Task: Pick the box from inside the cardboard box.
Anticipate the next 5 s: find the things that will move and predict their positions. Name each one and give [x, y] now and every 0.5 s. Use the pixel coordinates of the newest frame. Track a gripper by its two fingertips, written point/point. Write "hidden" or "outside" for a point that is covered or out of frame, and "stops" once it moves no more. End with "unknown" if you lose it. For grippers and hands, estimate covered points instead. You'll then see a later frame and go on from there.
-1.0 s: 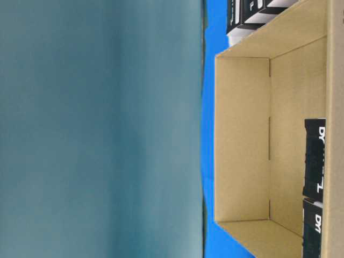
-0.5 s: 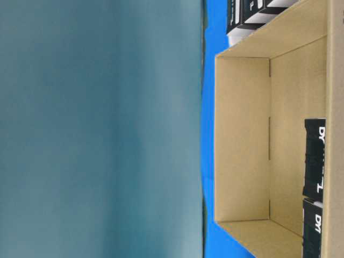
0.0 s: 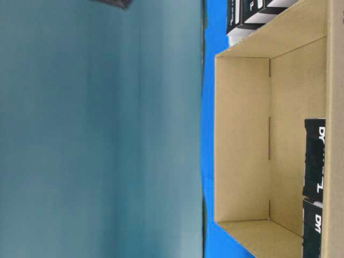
black and white Dynamixel box: [328, 159] [328, 159] [328, 159] [328, 159] [328, 159] [328, 159] [328, 159] [321, 159] [308, 155] [303, 145] [302, 142]
black robot gripper: [129, 3]/[127, 2] [179, 71]/[176, 72] [221, 106]/[218, 107] [248, 132]/[245, 132] [283, 154]/[279, 153] [333, 171]/[327, 170] [338, 172]/[332, 171] [325, 169]/[320, 168] [301, 164]/[296, 163] [292, 143]/[286, 144] [298, 140]/[283, 147]

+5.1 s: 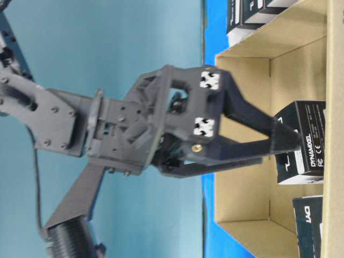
black and white Dynamixel box: [302, 142] [302, 142] [302, 141] [302, 140] [201, 99] [100, 58] hidden hidden hidden hidden hidden
black robot gripper: [300, 141]/[283, 149] [336, 131]/[298, 145] [339, 129]/[300, 141] [342, 127]/[302, 137] [228, 87]/[205, 96] [114, 46]/[107, 55] outside outside outside outside outside

